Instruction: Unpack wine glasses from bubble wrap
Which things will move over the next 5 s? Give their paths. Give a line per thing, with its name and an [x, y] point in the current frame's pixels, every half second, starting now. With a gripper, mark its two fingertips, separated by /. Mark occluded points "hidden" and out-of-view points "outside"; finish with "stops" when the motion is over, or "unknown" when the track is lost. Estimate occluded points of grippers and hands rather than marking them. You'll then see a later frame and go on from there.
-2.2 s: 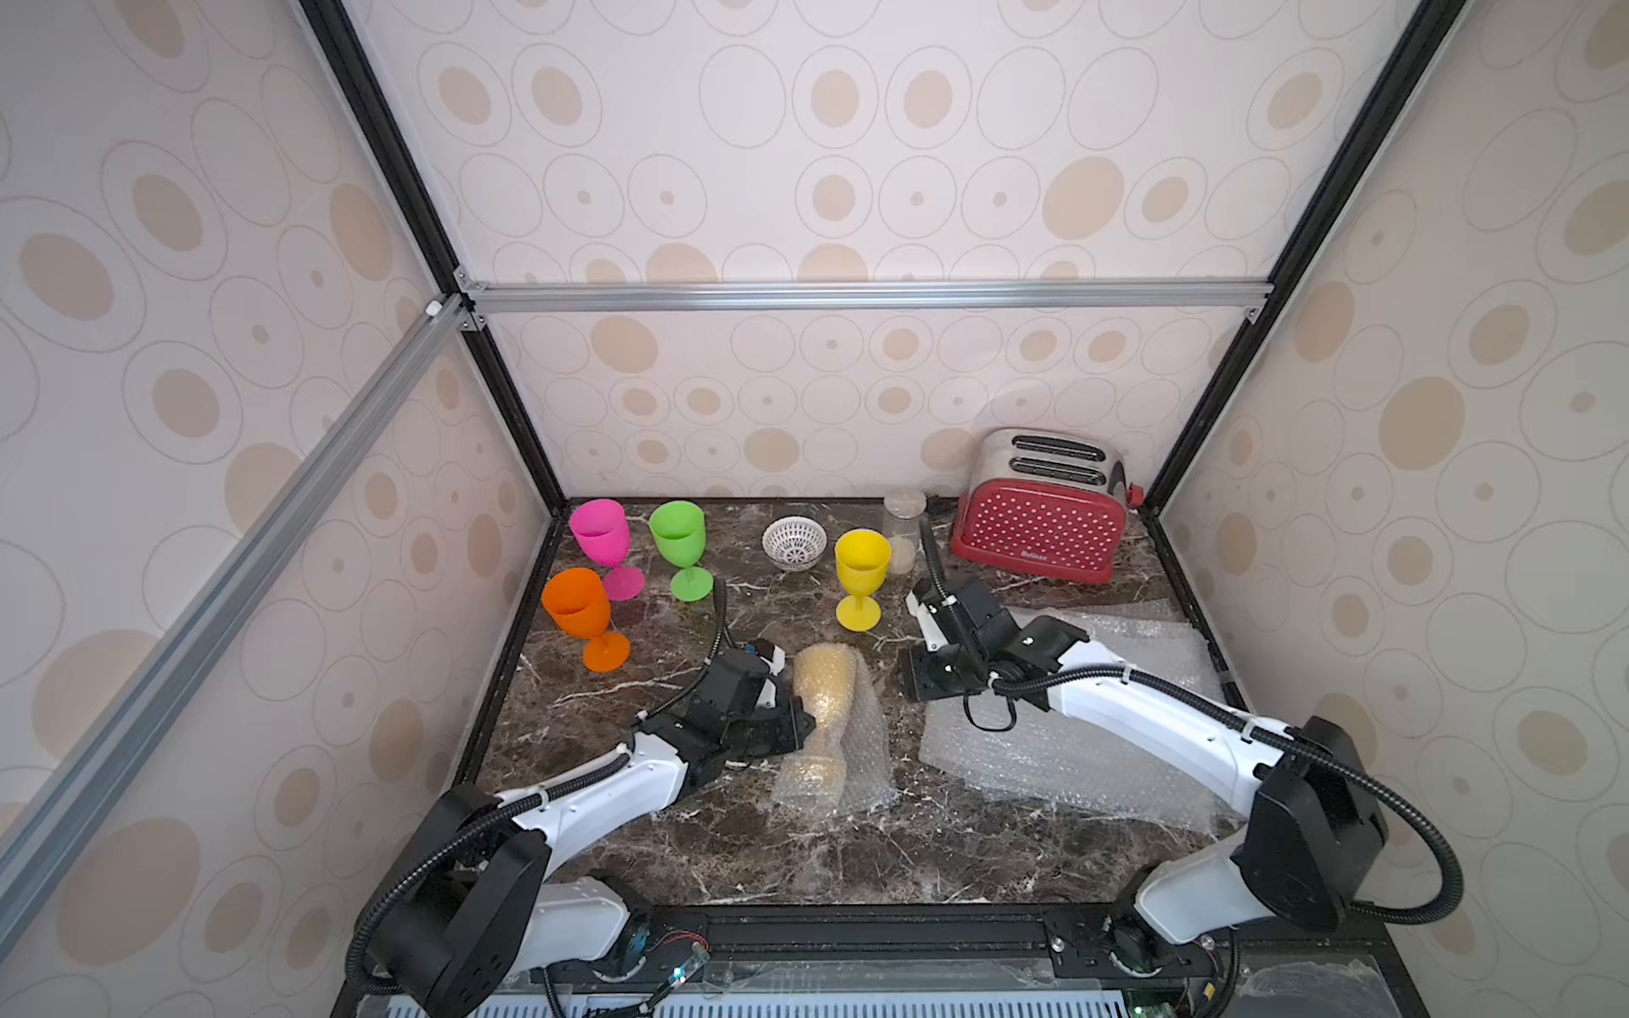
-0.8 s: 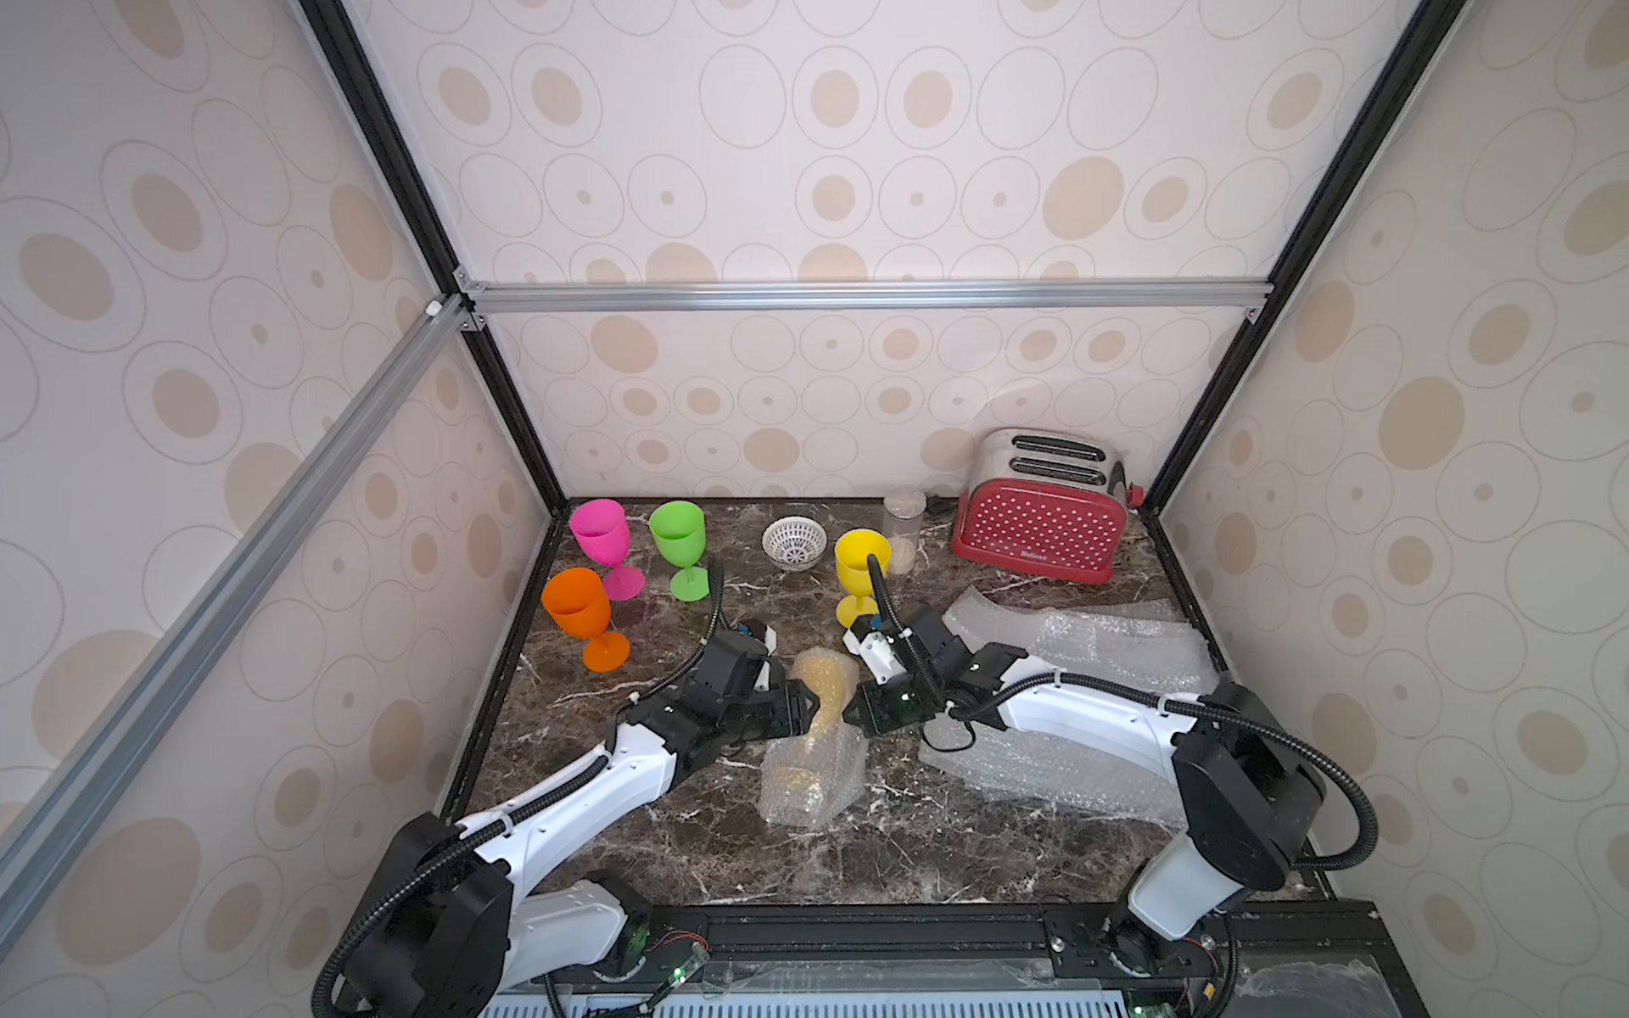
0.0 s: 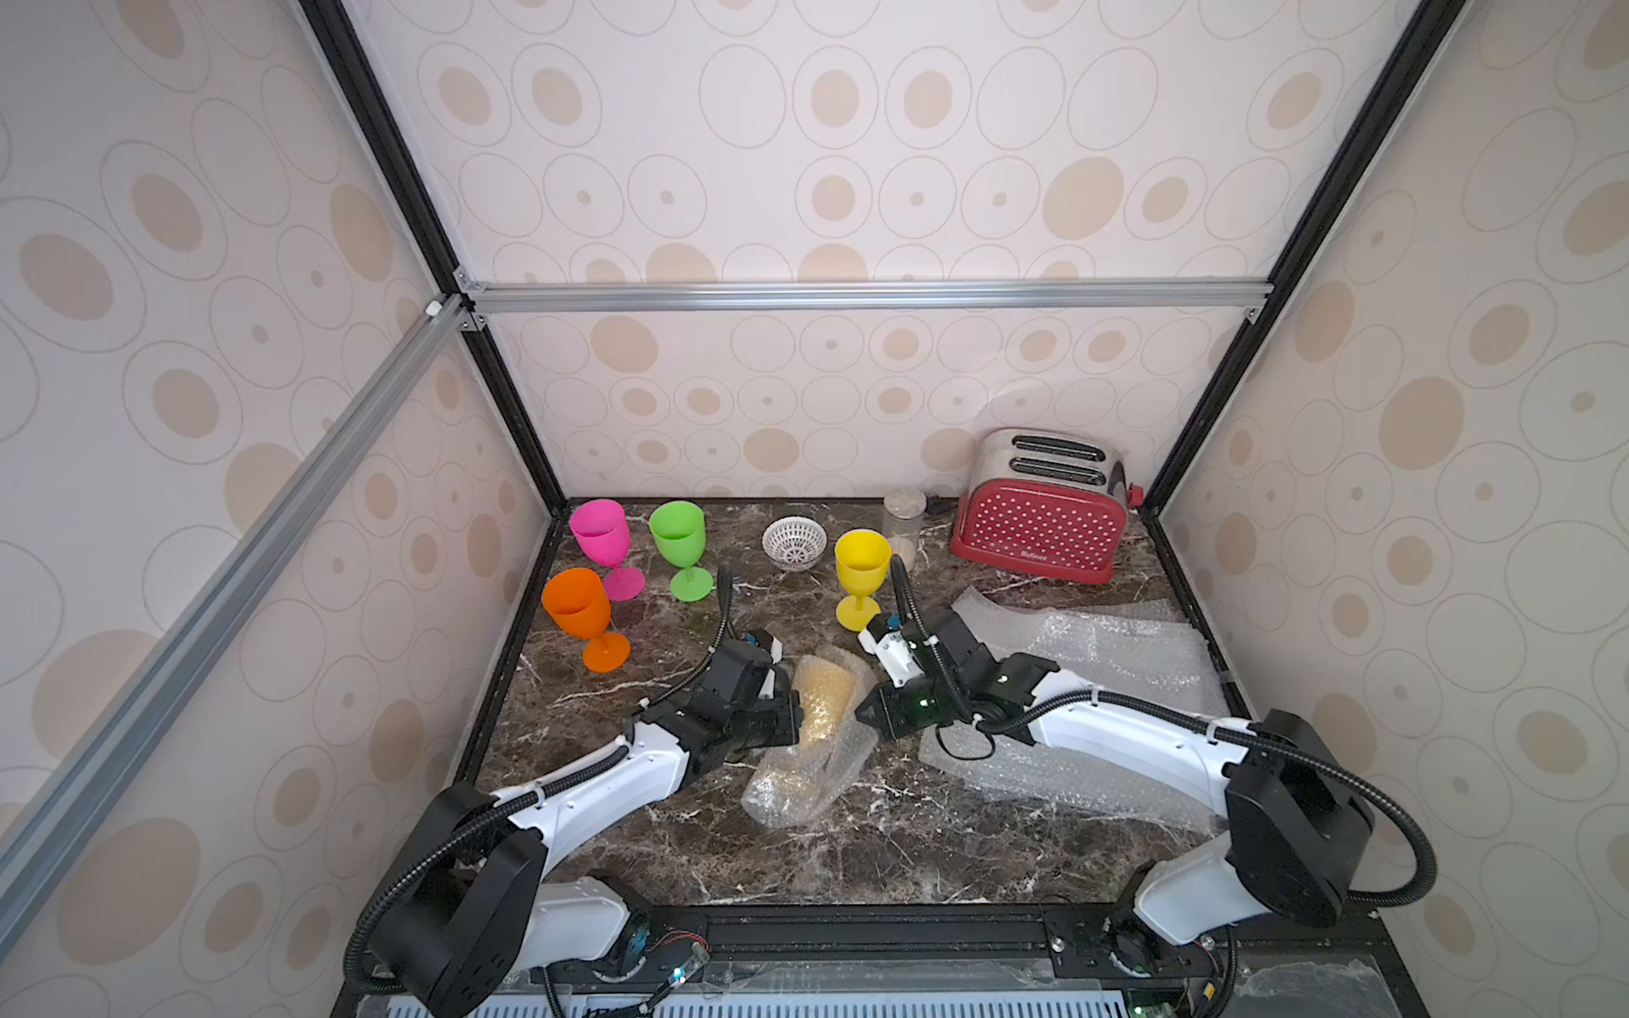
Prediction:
clear bubble wrap sheet: [812, 741] [842, 747] [856, 755] [858, 756] [866, 750] [872, 750] stops
left gripper: [797, 730]/[797, 705] [759, 733]/[755, 712] [769, 721]/[766, 700] [801, 705]/[801, 687] [773, 709]/[773, 692] [737, 723]/[735, 705] [733, 721]/[730, 701] [756, 730]/[757, 708] [785, 743]/[791, 719] [804, 761]/[809, 737] [816, 782]/[817, 761]
right gripper: [860, 720]/[858, 710] [915, 726]/[912, 716] [925, 734]/[922, 723] [908, 738]/[905, 727] [940, 732]/[937, 720] [978, 739]/[976, 727] [978, 745]/[976, 732] [965, 739]/[960, 723] [950, 731]/[941, 710] [936, 730]/[926, 708] [923, 734]/[913, 713]

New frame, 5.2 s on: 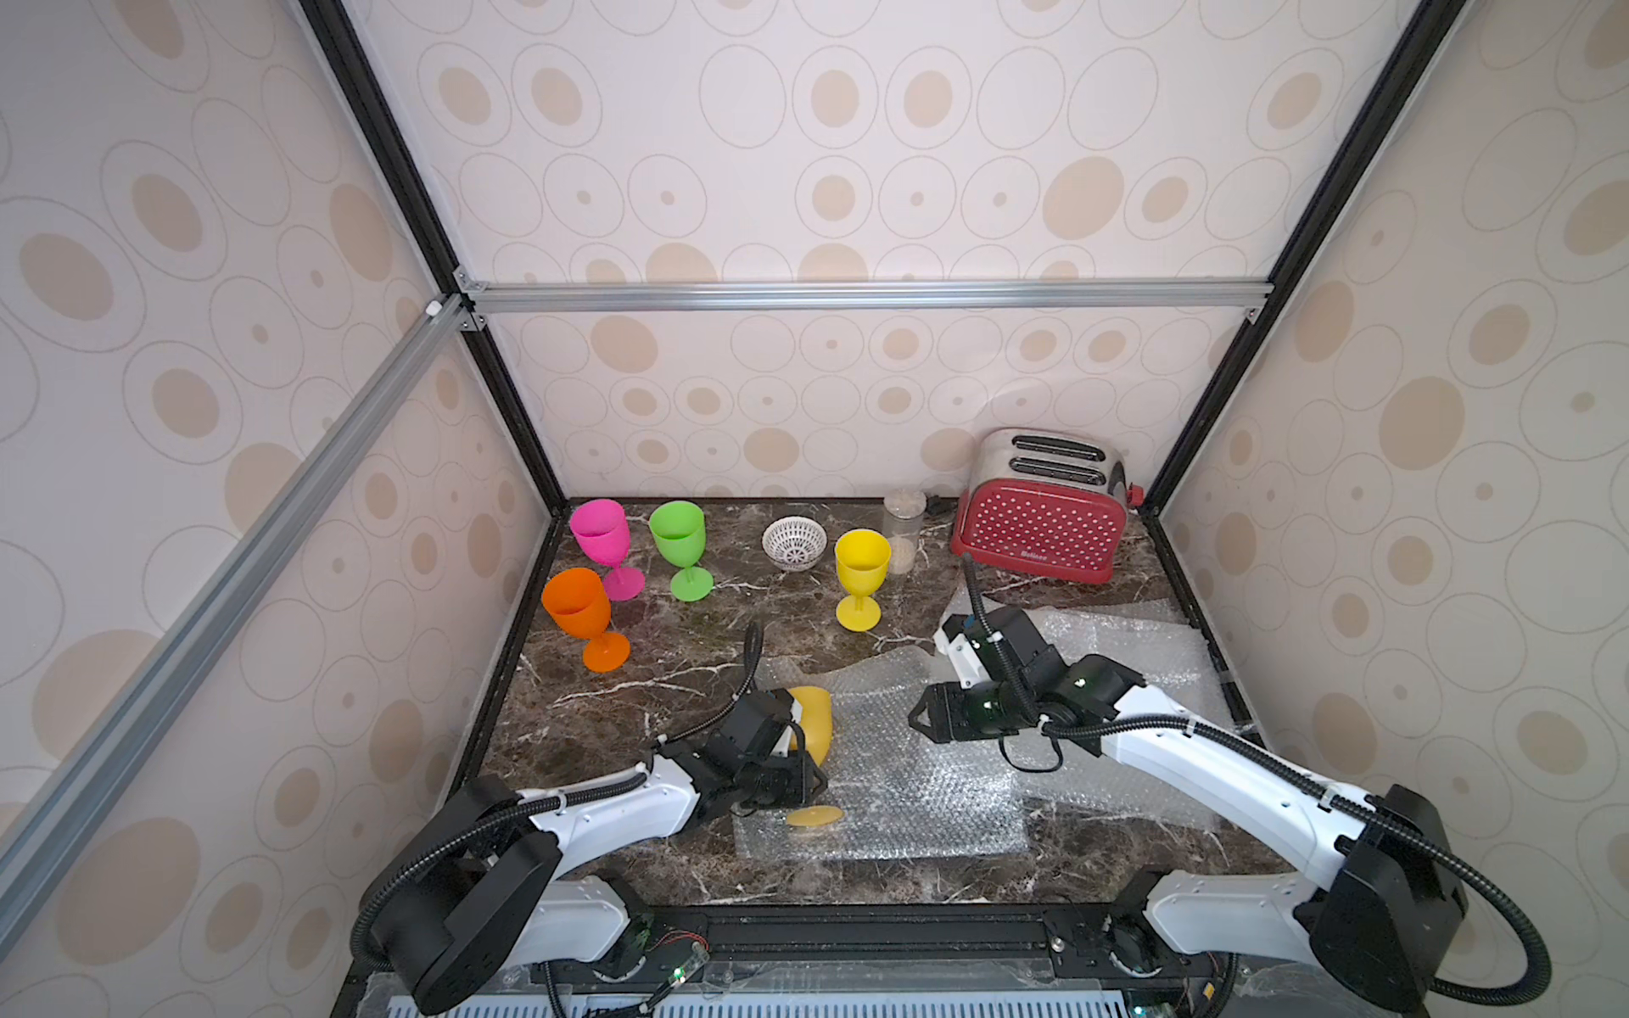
amber plastic wine glass: [809, 746] [809, 728] [832, 715] [847, 719] [859, 725] [867, 725] [870, 720] [873, 715] [843, 659] [810, 599] [802, 590]
left gripper: [820, 789]/[820, 769] [814, 776]/[812, 761] [830, 766]/[817, 753] [839, 767]/[824, 754] [845, 768]/[830, 755] [850, 768]/[833, 754] [855, 767]/[835, 750] [860, 766]/[837, 746] [813, 758]/[802, 729] [762, 750]/[764, 712] [750, 751]/[756, 709]
right gripper: [919, 736]/[909, 715] [919, 736]/[909, 718] [929, 687]/[919, 664] [922, 685]/[912, 666] [916, 692]/[906, 675] [914, 695]/[905, 680] [914, 695]/[907, 681] [914, 695]/[909, 682] [876, 643]/[870, 627] [835, 587]/[828, 568] [817, 582]/[810, 563]

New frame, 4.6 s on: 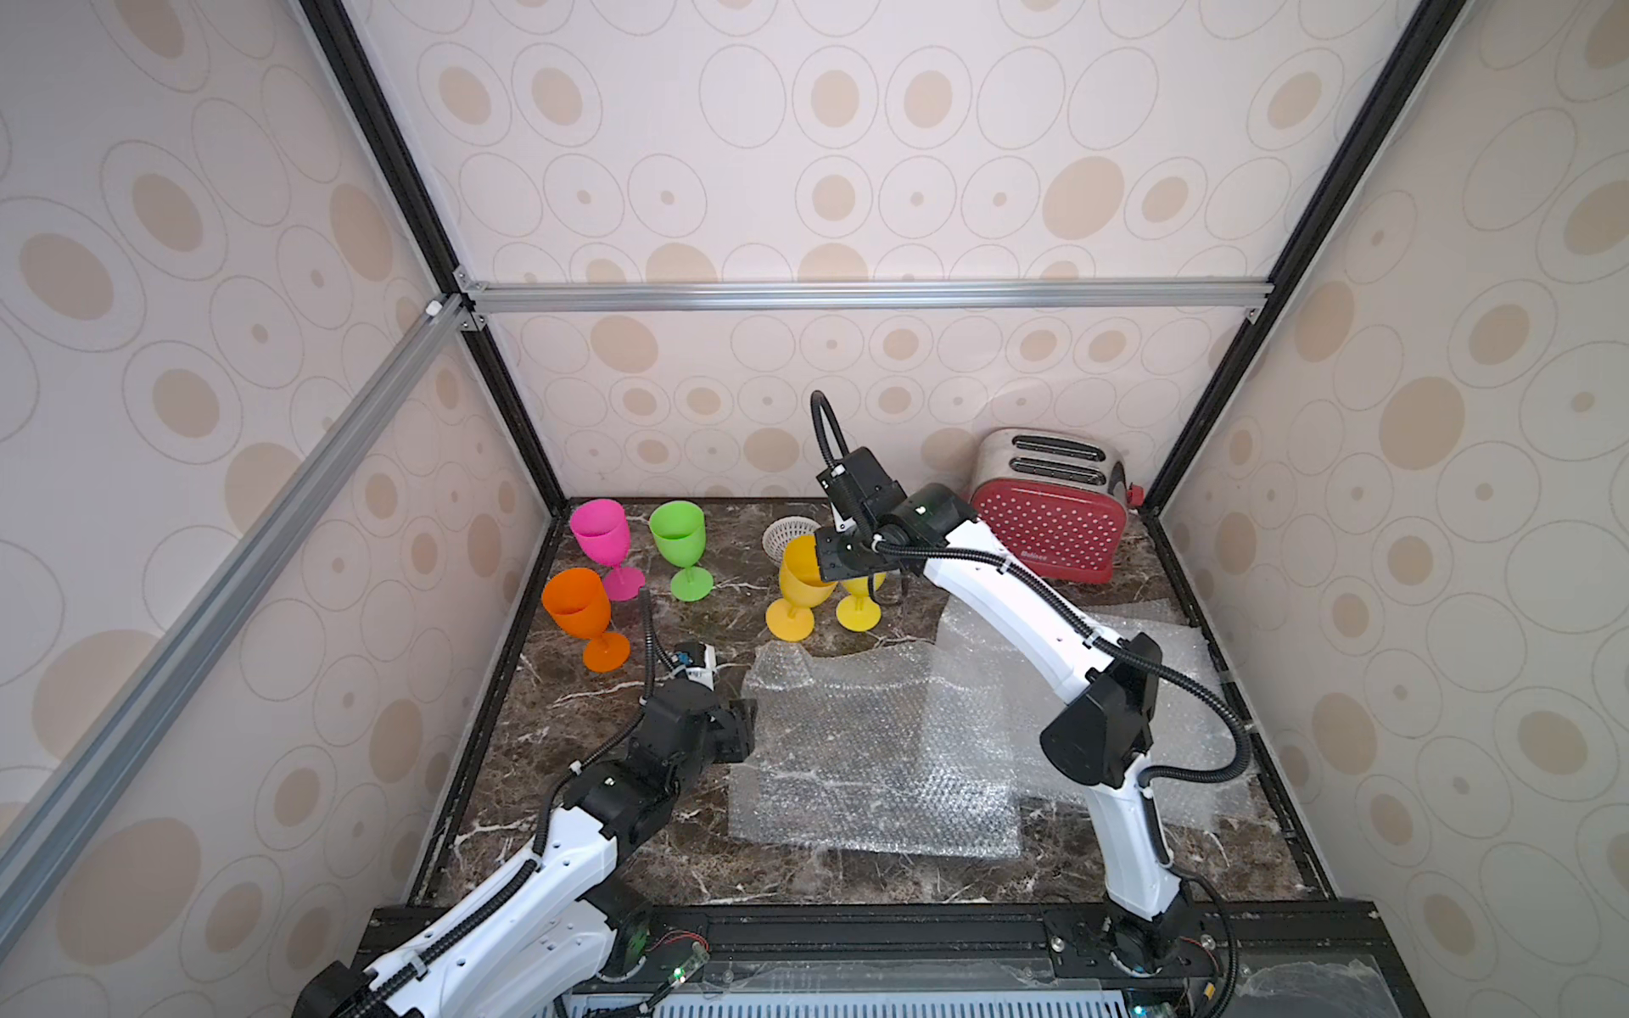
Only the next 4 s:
left gripper: [748, 748]/[753, 708] [750, 752]/[757, 709] [752, 753]/[758, 710] [753, 752]/[758, 709] [751, 736]/[756, 693] [744, 704]/[750, 663] [703, 691]/[657, 674] [690, 665]/[597, 667] [687, 647]/[592, 651]
right gripper: [825, 573]/[817, 552] [815, 586]/[807, 567] [811, 591]/[801, 573] [828, 574]/[812, 558] [899, 586]/[883, 565] [1002, 653]/[998, 614] [1035, 663]/[1097, 651] [1050, 657]/[1147, 665] [1042, 651]/[1143, 659]

